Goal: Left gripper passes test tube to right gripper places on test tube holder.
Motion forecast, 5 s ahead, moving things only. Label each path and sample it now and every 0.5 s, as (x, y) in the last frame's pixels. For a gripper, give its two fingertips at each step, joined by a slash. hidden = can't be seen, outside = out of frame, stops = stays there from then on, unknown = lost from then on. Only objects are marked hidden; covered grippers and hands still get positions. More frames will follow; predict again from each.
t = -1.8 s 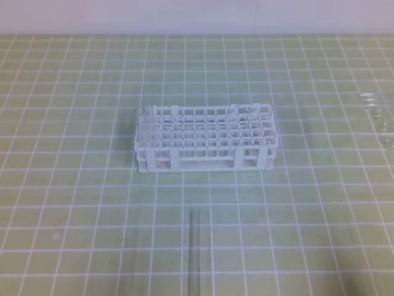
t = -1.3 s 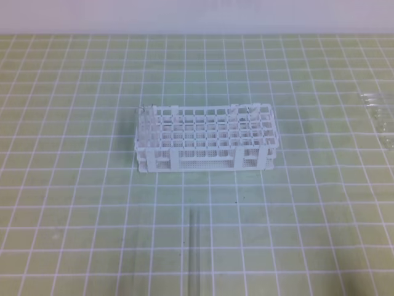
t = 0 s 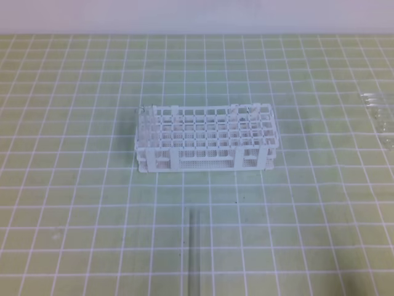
left gripper: outside outside outside outside (148, 207)/(145, 201) (180, 235)/(159, 229) (211, 260)/(177, 256) (212, 265)/(178, 261) (207, 261)/(172, 258) (205, 256)/(174, 250) (208, 258)/(179, 252)

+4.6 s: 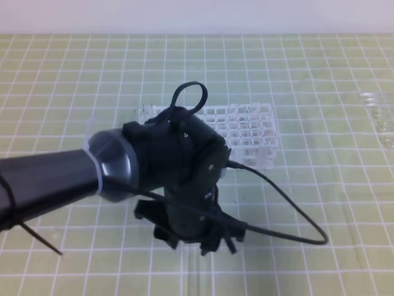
clear glass test tube: (194, 256) (194, 256) (194, 256) (194, 256) (194, 256) (192, 256) (191, 246) (194, 202) (190, 161) (186, 141) (160, 143)
left gripper: (204, 255)/(174, 249) (209, 259)/(180, 253) (211, 269)/(184, 263) (210, 275)/(186, 269) (202, 274)/(185, 269) (195, 274)/(182, 268) (190, 266)/(180, 260) (191, 225)/(182, 219) (190, 184)/(179, 177) (195, 161)/(179, 150) (172, 167)/(156, 155)
right gripper: outside outside outside outside outside outside outside outside outside (367, 168)/(372, 158) (359, 138)/(366, 127)

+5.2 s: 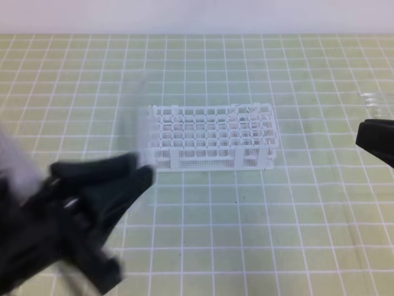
clear glass test tube: (140, 143) (147, 170) (118, 113) (117, 104) (130, 109) (133, 110) (134, 110) (129, 115) stops
left gripper: (153, 170)/(137, 157) (160, 195)/(145, 179) (140, 136)/(124, 124) (139, 125)/(123, 115) (149, 129)/(134, 119) (151, 130)/(137, 120) (153, 129)/(138, 120) (144, 133)/(129, 124) (147, 132)/(131, 123) stops
right gripper: (357, 134)/(365, 123) (339, 112)/(347, 99) (257, 114)/(263, 103) (209, 116)/(214, 106) (205, 88)/(211, 77) (167, 97)/(174, 82) (152, 76)/(179, 43) (132, 85)/(158, 58) (116, 81)/(145, 51) (100, 75)/(130, 47) (91, 74)/(118, 48)

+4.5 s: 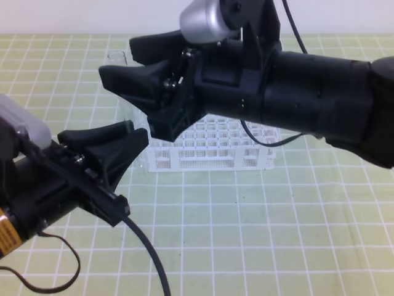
clear glass test tube: (130, 113) (130, 113) (130, 113) (131, 113) (132, 110) (138, 105) (164, 77) (188, 72) (196, 80) (198, 80) (209, 82)
left gripper: (147, 132)/(132, 123) (148, 133)/(132, 123) (148, 133)/(132, 123) (149, 133)/(133, 122) (152, 135)/(132, 120) (156, 137)/(126, 117) (83, 133)/(63, 121) outside outside (18, 249)/(5, 239) (18, 249)/(5, 239)
right gripper: (100, 75)/(130, 47) (91, 74)/(118, 48) (84, 73)/(107, 50) (84, 73)/(102, 53) (86, 69)/(97, 55) (94, 64)/(105, 50) (126, 28)/(137, 18) (151, 22)/(163, 12) (158, 32)/(171, 19) (161, 31)/(173, 18) (173, 35)/(186, 22)

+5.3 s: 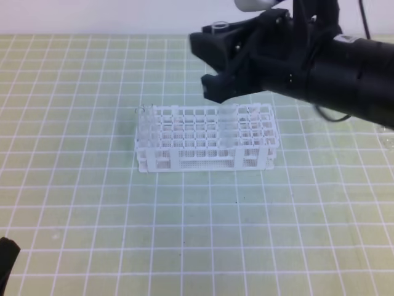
clear glass test tube: (225, 85) (235, 51) (231, 54) (227, 57) (212, 67) (181, 88) (163, 97) (161, 105) (161, 110) (162, 112) (162, 117)
right gripper: (190, 41)/(203, 30) (211, 3)/(227, 0) (209, 6)/(225, 1) (207, 8)/(223, 1) (195, 19)/(210, 11) (166, 42)/(180, 35) (146, 53)/(159, 46) (142, 62)/(155, 56) (143, 67)/(155, 61) (143, 70)/(155, 64) (144, 76)/(156, 70)

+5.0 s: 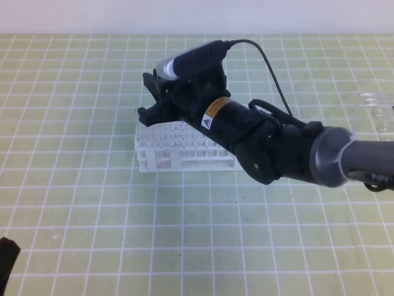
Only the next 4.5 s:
clear glass test tube: (162, 117) (161, 116) (162, 115) (163, 116) (163, 117) (163, 121) (163, 125) stops
right gripper: (144, 76)/(156, 70) (143, 74)/(155, 68) (145, 72)/(157, 67) (147, 73)/(158, 68) (147, 75)/(158, 70) (146, 80)/(158, 75) (146, 86)/(158, 80) (147, 86)/(159, 81) (143, 88)/(166, 78) (142, 71)/(169, 57)

